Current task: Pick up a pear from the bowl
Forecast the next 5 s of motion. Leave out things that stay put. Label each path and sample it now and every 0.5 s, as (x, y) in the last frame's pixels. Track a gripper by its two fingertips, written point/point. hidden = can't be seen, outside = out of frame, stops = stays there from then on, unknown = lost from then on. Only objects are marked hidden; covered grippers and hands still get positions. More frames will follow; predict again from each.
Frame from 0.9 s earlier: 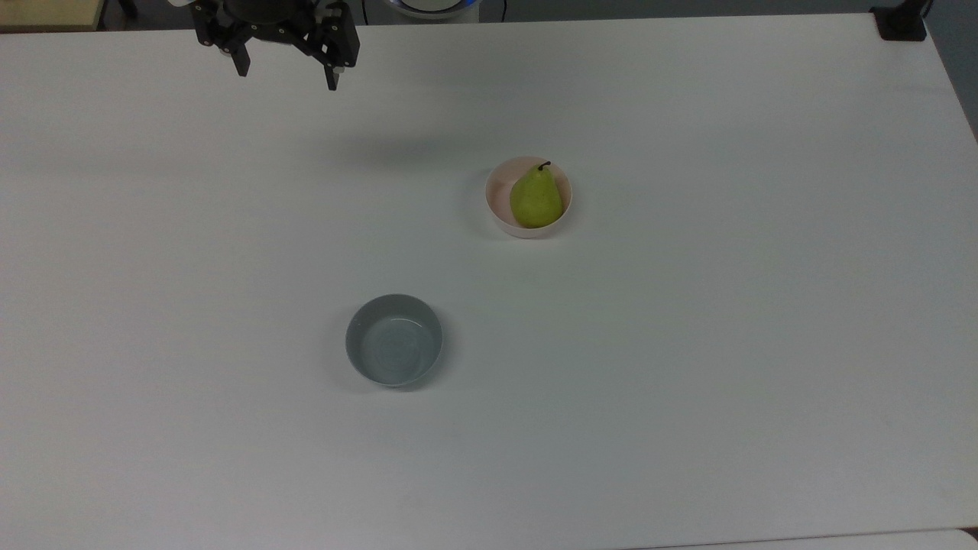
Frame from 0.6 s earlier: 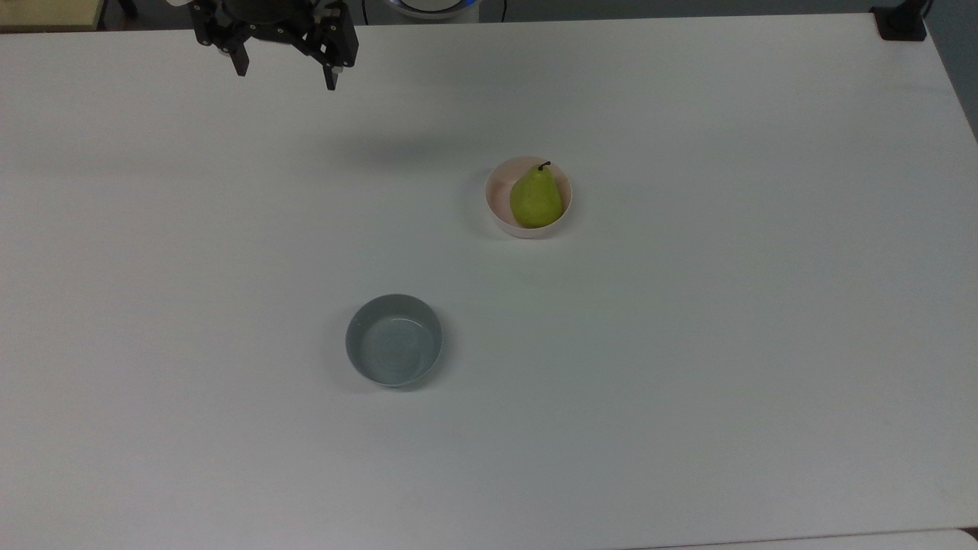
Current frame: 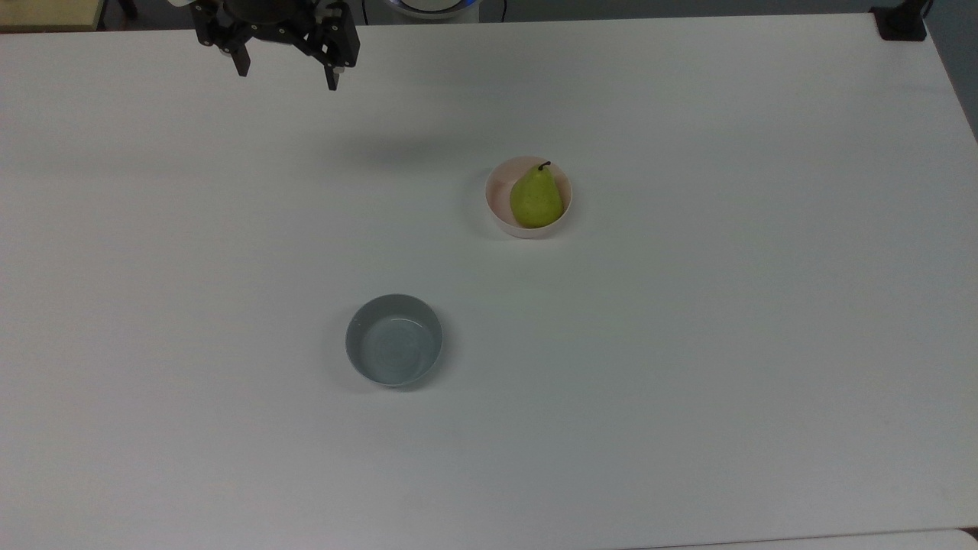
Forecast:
green pear: (536, 196) (536, 196) (536, 196) (536, 196) (536, 196) (536, 196) (537, 193) (529, 158) (451, 122) (337, 128) (334, 188)
gripper: (250, 69)/(330, 82) (349, 85)/(431, 84) (476, 96)/(551, 81) (492, 155)/(558, 140) (498, 190)/(559, 175) (505, 206)/(557, 192) (512, 205)/(555, 193) (511, 158)/(559, 147) (453, 115)/(508, 107) (302, 116)/(359, 113) (307, 190)/(358, 186)

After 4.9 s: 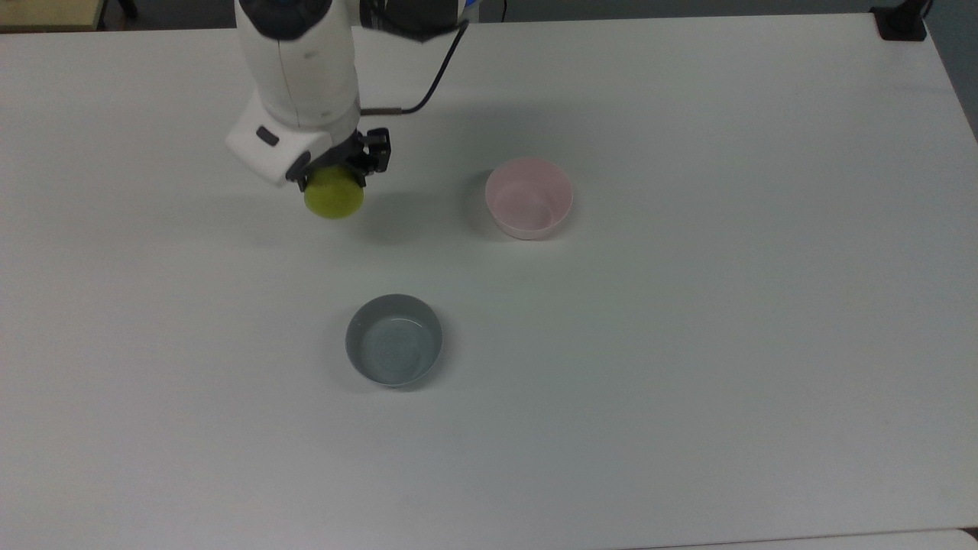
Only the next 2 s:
green pear: (333, 185) (339, 204) (347, 212) stops
gripper: (306, 183)/(358, 179) (314, 206)/(362, 201) (320, 212)/(367, 207) (302, 208)/(370, 202) (255, 128)/(334, 139)

